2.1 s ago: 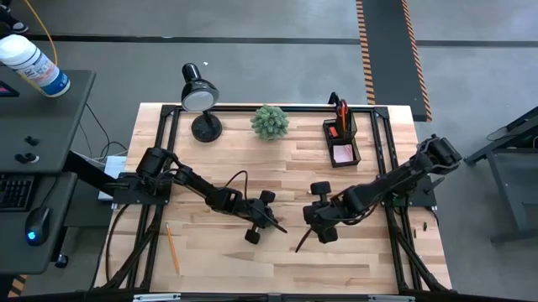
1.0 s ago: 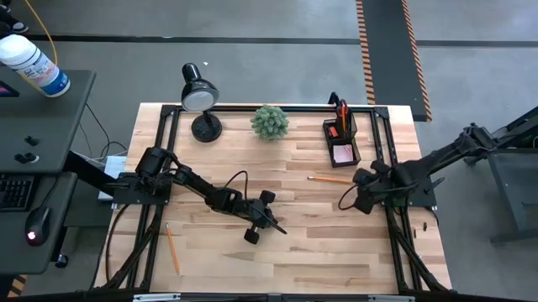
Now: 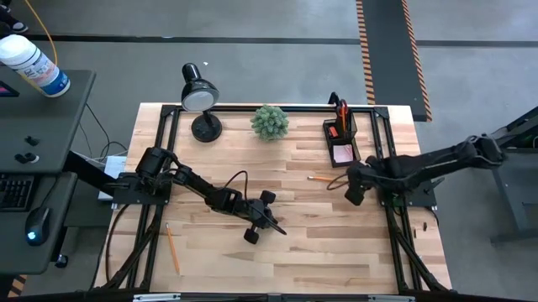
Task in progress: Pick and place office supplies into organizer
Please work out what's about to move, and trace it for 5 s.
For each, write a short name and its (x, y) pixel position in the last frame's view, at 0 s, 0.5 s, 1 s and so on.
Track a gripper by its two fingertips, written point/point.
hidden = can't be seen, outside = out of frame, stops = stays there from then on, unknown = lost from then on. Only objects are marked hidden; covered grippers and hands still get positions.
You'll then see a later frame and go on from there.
orange pencil: (330, 180) (330, 180) (330, 178) (330, 177) (330, 175) (322, 178) (310, 178) (308, 178) (312, 184) (312, 190) (305, 194)
robot's left gripper: (276, 222)/(276, 222) (276, 223)/(276, 223) (276, 223)/(276, 223) (276, 223)/(276, 223) (276, 223)/(276, 223) (276, 223)/(276, 223) (276, 223)/(276, 223) (277, 221)/(277, 221) (287, 212)/(287, 212) (294, 207)/(294, 207) (295, 205)/(295, 205)
robot's right gripper: (349, 186)/(354, 178) (352, 184)/(357, 177) (352, 187)/(357, 179) (350, 189)/(353, 185) (349, 190)/(350, 189) (344, 190)/(344, 190) (330, 188)/(330, 188) (325, 186)/(325, 186) (325, 187)/(325, 187) (321, 190)/(321, 190) (313, 193)/(313, 193)

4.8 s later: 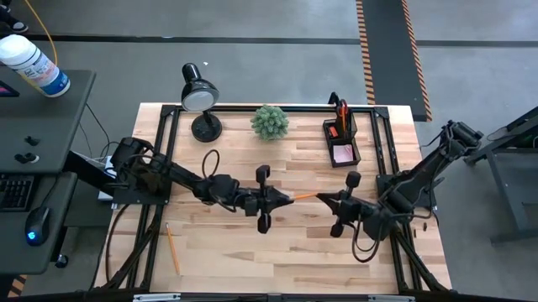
orange pencil: (308, 195) (301, 193) (298, 193) (295, 193) (293, 194) (293, 195) (293, 162) (312, 136) (333, 110) (335, 110) (337, 109)
robot's left gripper: (294, 201)/(294, 202) (298, 200)/(298, 206) (297, 188)/(298, 202) (295, 192)/(296, 205) (295, 195)/(295, 199) (296, 195)/(296, 196) (300, 167)/(300, 167) (313, 135)/(313, 135) (337, 110)/(337, 110) stops
robot's right gripper: (316, 194)/(316, 194) (310, 191)/(310, 191) (308, 193)/(308, 193) (304, 190)/(304, 190) (303, 189)/(303, 189) (303, 195)/(303, 195) (318, 205)/(319, 200) (320, 204)/(320, 203) (315, 208)/(316, 208) (312, 216)/(312, 216) (312, 217)/(312, 216)

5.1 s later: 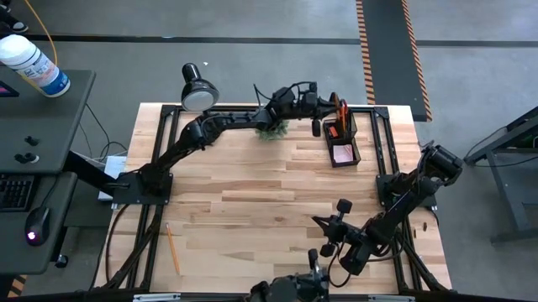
robot's left gripper: (341, 107)/(341, 107) (342, 108)/(342, 108) (345, 109)/(345, 109) (343, 118)/(343, 118) (343, 121)/(343, 121) (343, 122)/(343, 122) (345, 126)/(345, 126) (344, 124)/(344, 124) stops
robot's right gripper: (312, 216)/(312, 216) (312, 216)/(312, 216) (311, 215)/(311, 215) (317, 200)/(317, 200) (331, 155)/(333, 153) (341, 126)/(351, 120) (335, 116)/(344, 109) (333, 112)/(338, 107) (334, 112)/(337, 109) stops

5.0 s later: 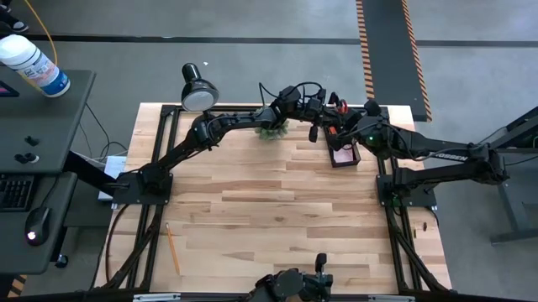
robot's left gripper: (342, 120)/(342, 121) (343, 121)/(343, 121) (344, 124)/(344, 124) (344, 124)/(344, 124) (343, 120)/(342, 126) (339, 135)/(338, 139) (338, 140)/(338, 142) (338, 143)/(337, 145) (336, 141)/(336, 143) (336, 142)/(335, 144) (344, 167)/(343, 169)
robot's right gripper: (335, 112)/(335, 112) (333, 116)/(339, 111) (333, 115)/(336, 112) (333, 115)/(334, 114) (343, 107)/(343, 107) (358, 97)/(359, 97) (355, 92)/(356, 92) (346, 99)/(347, 98) (347, 107)/(350, 106) (347, 102)/(356, 100) (339, 113)/(344, 110)

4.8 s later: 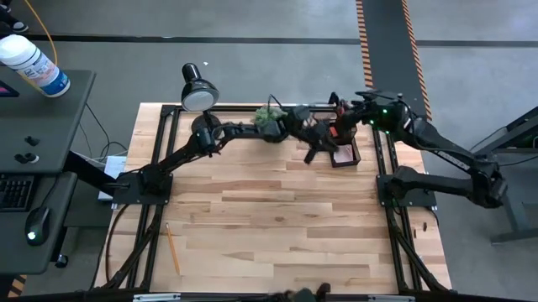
robot's left gripper: (340, 151)/(339, 153) (340, 176)/(339, 178) (331, 205)/(330, 207) (298, 197)/(297, 200) (260, 226)/(258, 228) (225, 244)/(223, 245) (210, 260)/(207, 262) (200, 273)/(197, 275) (195, 280)/(192, 281) (187, 271)/(184, 272) (182, 259)/(180, 260)
robot's right gripper: (342, 104)/(349, 101) (343, 125)/(347, 121) (344, 146)/(348, 142) (330, 166)/(331, 161) (326, 176)/(327, 170) (322, 178)/(323, 172) (317, 179)/(318, 174) (312, 182)/(313, 177) (297, 187)/(298, 181) stops

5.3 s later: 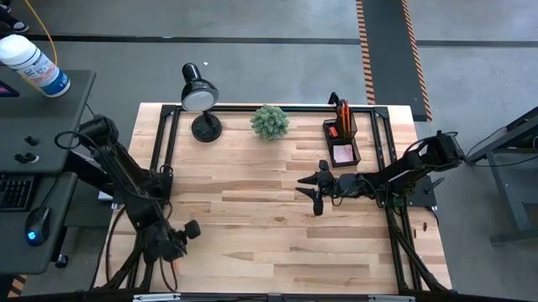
robot's left gripper: (185, 255)/(183, 256) (191, 253)/(189, 254) (194, 261)/(194, 262) (194, 265)/(194, 265) (188, 274)/(188, 274) (181, 272)/(181, 272) (180, 273)/(180, 273) (180, 273)/(180, 273) (178, 273)/(178, 273) (178, 272)/(177, 273) (187, 267)/(176, 274)

